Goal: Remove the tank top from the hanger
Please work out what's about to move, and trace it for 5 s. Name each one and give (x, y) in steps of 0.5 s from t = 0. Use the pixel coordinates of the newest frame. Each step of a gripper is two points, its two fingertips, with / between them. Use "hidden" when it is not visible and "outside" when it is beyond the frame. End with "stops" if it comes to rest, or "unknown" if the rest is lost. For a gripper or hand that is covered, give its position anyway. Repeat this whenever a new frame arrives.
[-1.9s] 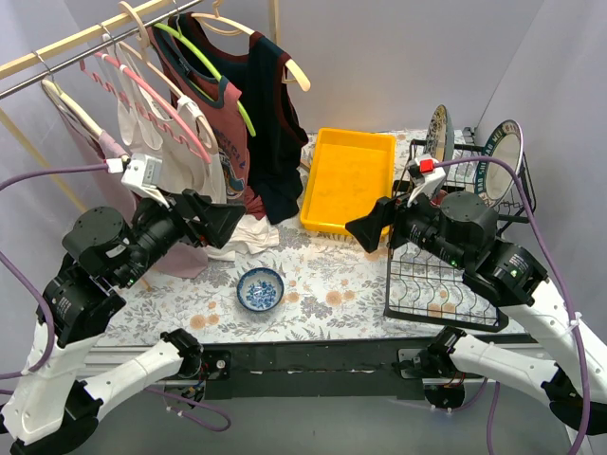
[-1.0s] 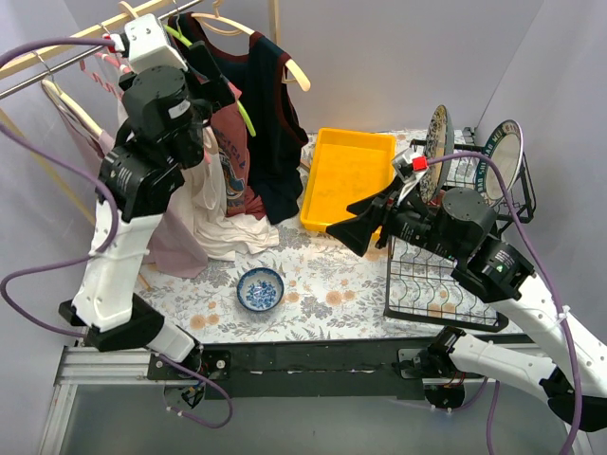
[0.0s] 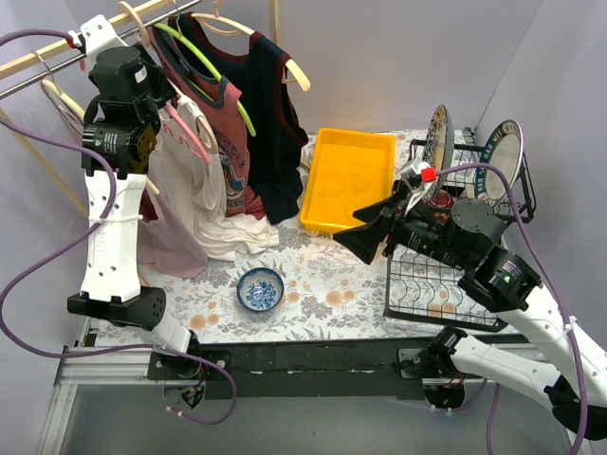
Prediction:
pink hanger: (146, 107) (142, 108) (139, 110) (138, 121) (140, 135) (144, 167) (159, 205) (167, 228) (171, 241) (176, 249) (182, 248)
white tank top: (163, 161) (165, 163) (166, 164) (168, 167) (169, 171) (176, 184) (185, 202) (195, 214) (215, 264) (224, 271) (232, 257)
robot's left gripper: (138, 88)/(155, 78) (150, 81)/(152, 80) (143, 78)/(146, 77) (140, 88)/(142, 87) (142, 108)/(145, 107) (145, 138)/(148, 137) (158, 178)/(161, 177) (162, 208)/(163, 208) (162, 235)/(164, 235) (172, 240)/(174, 241) (174, 239)/(176, 239)
robot's right gripper: (333, 233)/(351, 213) (330, 232)/(349, 213) (328, 232)/(347, 212) (325, 232)/(343, 213) (322, 234)/(339, 215) (308, 234)/(325, 217) (250, 223)/(264, 200) (232, 188)/(246, 161) (190, 195)/(206, 166) (186, 192)/(194, 178) (223, 159)/(223, 159)

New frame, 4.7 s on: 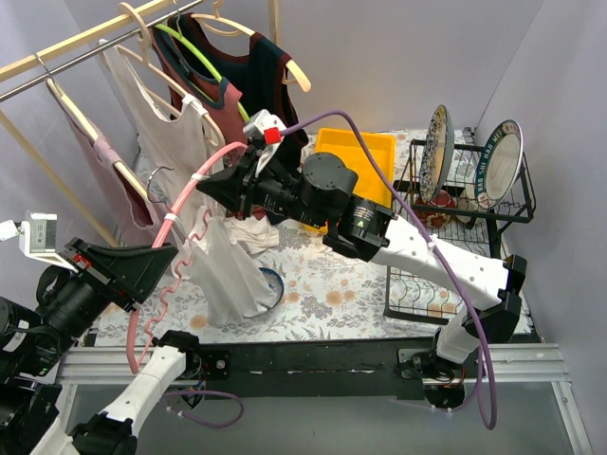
pink hanger: (177, 251) (185, 245) (193, 240) (199, 239) (196, 240) (196, 237) (200, 237) (206, 241) (216, 242) (231, 242) (239, 248)
white tank top: (226, 265) (236, 251) (246, 241) (251, 242) (245, 246) (246, 247) (253, 242) (264, 235) (268, 238) (265, 251) (273, 266)
robot's left gripper: (173, 240)/(175, 241) (173, 234)/(174, 235) (181, 234)/(182, 235) (191, 231)/(192, 232) (188, 233)/(189, 234) (187, 229)/(189, 231) (188, 231)/(189, 233) (194, 232)/(196, 233) (200, 242)/(201, 244) (205, 250)/(205, 252) (210, 257)/(210, 259)
robot's right gripper: (198, 182)/(198, 182) (249, 137)/(249, 137) (286, 131)/(286, 131) (287, 134)/(289, 133) (281, 159)/(295, 147) (282, 169)/(293, 154) (276, 169)/(284, 160) (295, 125)/(295, 125) (297, 132)/(297, 132) (291, 144)/(291, 144) (311, 140)/(311, 140)

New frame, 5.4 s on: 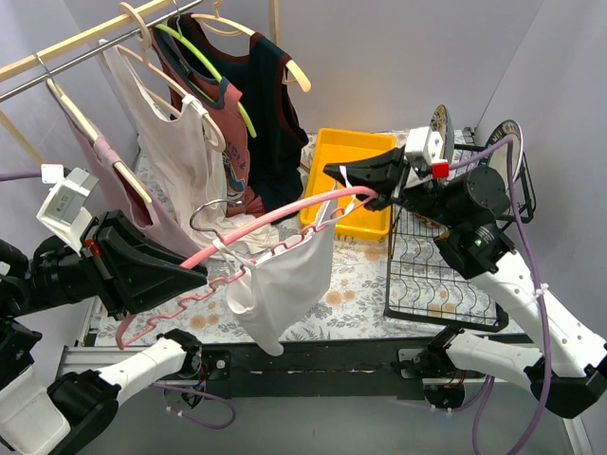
pink hanger: (242, 256) (244, 252) (242, 247) (242, 246) (228, 253) (246, 256) (226, 222) (231, 178) (268, 165) (264, 141) (284, 139)
white tank top: (282, 278) (288, 275) (279, 265) (286, 275) (291, 270) (299, 255) (269, 270) (271, 264) (302, 250) (280, 241) (287, 241)
robot's left gripper: (208, 265)/(208, 267) (216, 270)/(216, 272) (218, 276)/(217, 278) (218, 256)/(218, 258) (208, 273)/(208, 275) (233, 274)/(233, 276) (209, 262)/(209, 264) (207, 201)/(208, 203) (261, 189)/(262, 190) (257, 167)/(258, 169) (291, 166)/(292, 167)
robot's right gripper: (325, 166)/(325, 166) (328, 169)/(328, 169) (320, 158)/(320, 158) (336, 168)/(336, 168) (340, 172)/(340, 172) (317, 158)/(317, 158) (318, 164)/(318, 164) (321, 194)/(324, 183) (319, 180)/(327, 147) (304, 191)/(312, 157) (267, 207)/(273, 166)

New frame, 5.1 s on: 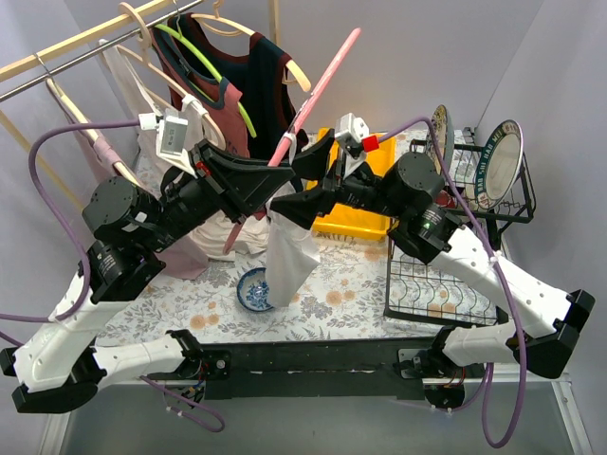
pink hanger: (290, 138) (292, 139) (281, 143) (271, 137) (274, 129) (281, 128) (287, 139) (296, 153) (297, 162) (318, 182) (323, 197)
white tank top: (289, 242) (296, 239) (290, 247) (286, 243) (285, 231) (284, 221) (289, 222) (297, 228) (300, 233) (313, 237) (314, 248)
robot's left gripper: (291, 164)/(292, 165) (277, 167)/(278, 168) (277, 159)/(278, 160) (280, 154)/(281, 155) (285, 140)/(286, 141) (285, 140)/(287, 141) (294, 158)/(295, 159) (303, 166)/(304, 167) (298, 165)/(308, 174) (248, 161)/(266, 189) (320, 178)/(329, 203)
robot's right gripper: (263, 200)/(271, 168) (273, 187)/(273, 187) (264, 214)/(273, 191) (284, 224)/(298, 189) (306, 183)/(335, 146) (305, 202)/(329, 168) (308, 141)/(328, 113) (289, 124)/(293, 118) (295, 122)/(296, 122) (327, 127)/(327, 127) (347, 158)/(347, 158)

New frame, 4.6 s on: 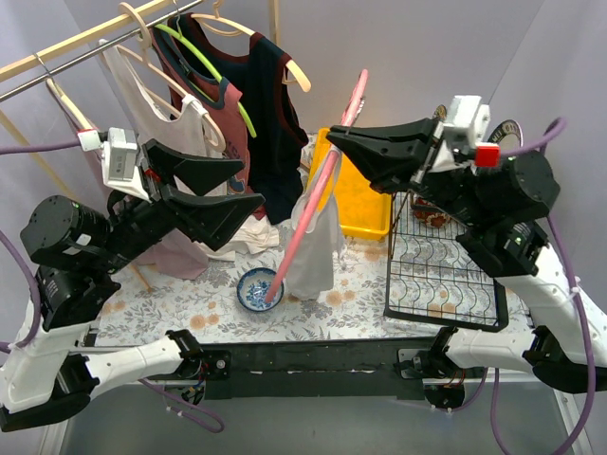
pink hanger: (322, 185) (323, 199) (325, 214) (328, 197) (340, 161) (373, 140) (386, 150) (407, 180) (410, 192) (406, 197) (410, 200)
white tank top: (315, 237) (314, 250) (313, 262) (306, 262) (288, 261) (268, 242) (288, 220) (339, 180) (347, 157) (342, 149) (347, 188)
robot's left gripper: (247, 161)/(266, 189) (324, 180)/(332, 205) (329, 197)/(329, 197) (299, 181)/(299, 181) (281, 193)/(281, 193) (242, 151)/(242, 151) (303, 120)/(303, 120) (341, 62)/(341, 62) (358, 43)/(358, 43) (368, 32)/(368, 32) (368, 111)/(368, 111)
robot's right gripper: (330, 129)/(330, 129) (344, 159)/(345, 159) (331, 161)/(331, 160) (340, 150)/(341, 149) (350, 106)/(350, 105) (403, 87)/(403, 87) (437, 76)/(437, 76) (422, 151)/(423, 150) (425, 165)/(425, 165) (416, 176)/(417, 176) (421, 176)/(422, 175)

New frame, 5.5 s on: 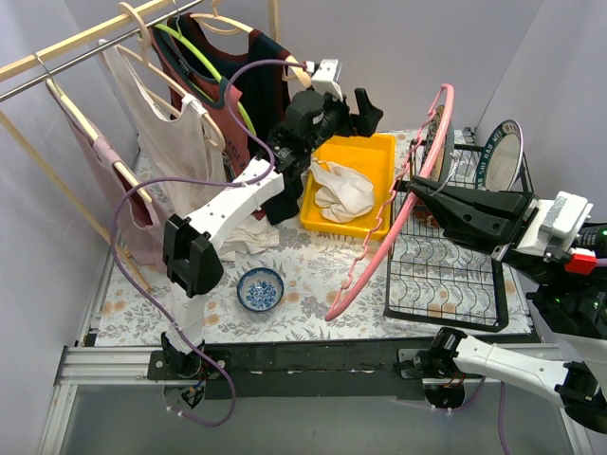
pink hanger: (401, 205) (374, 215) (343, 211) (309, 201) (299, 203) (279, 193) (223, 151) (177, 129) (157, 155) (141, 163) (128, 161)
robot's left gripper: (351, 108)/(382, 112) (322, 104)/(350, 116) (300, 168)/(315, 196) (277, 193)/(290, 212) (279, 230)/(280, 243) (285, 233)/(286, 242) (273, 218)/(273, 218) (185, 172)/(185, 172) (170, 183)/(170, 182) (180, 170)/(180, 169) (158, 158)/(158, 157)
robot's right gripper: (406, 177)/(407, 177) (375, 186)/(375, 185) (325, 146)/(326, 146) (308, 141)/(308, 140) (310, 147)/(310, 147) (306, 146)/(306, 146) (298, 159)/(326, 117) (344, 153)/(377, 113) (335, 154)/(368, 116) (333, 157)/(365, 120) (332, 160)/(364, 123)

